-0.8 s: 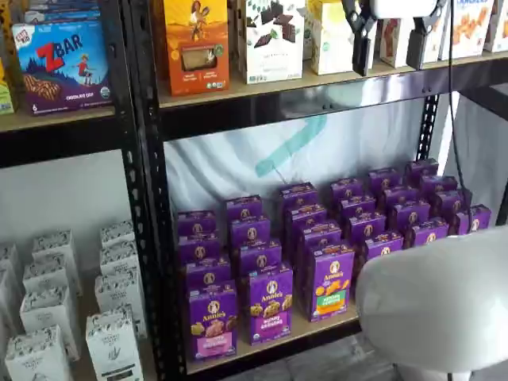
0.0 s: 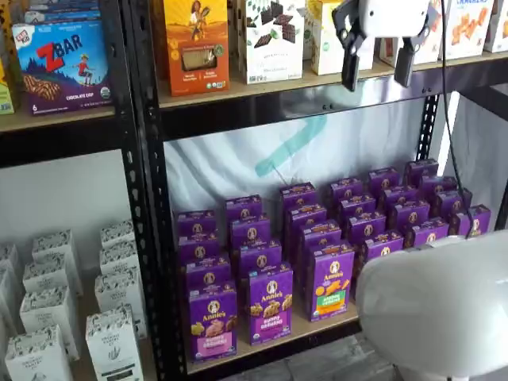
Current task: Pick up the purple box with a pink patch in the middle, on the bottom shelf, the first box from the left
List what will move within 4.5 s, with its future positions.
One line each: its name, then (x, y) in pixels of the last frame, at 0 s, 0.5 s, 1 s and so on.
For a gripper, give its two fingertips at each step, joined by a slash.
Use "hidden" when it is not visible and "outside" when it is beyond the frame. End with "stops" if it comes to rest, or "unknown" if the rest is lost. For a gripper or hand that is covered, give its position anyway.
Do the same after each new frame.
white gripper with black fingers: (350, 90)/(402, 86) (332, 132)/(382, 126) (316, 172)/(362, 165) (299, 212)/(343, 204) (288, 245)/(330, 237) (278, 267)/(318, 259) (266, 281)/(305, 274) (255, 285)/(293, 277) (246, 284)/(282, 277) (237, 283)/(271, 276)

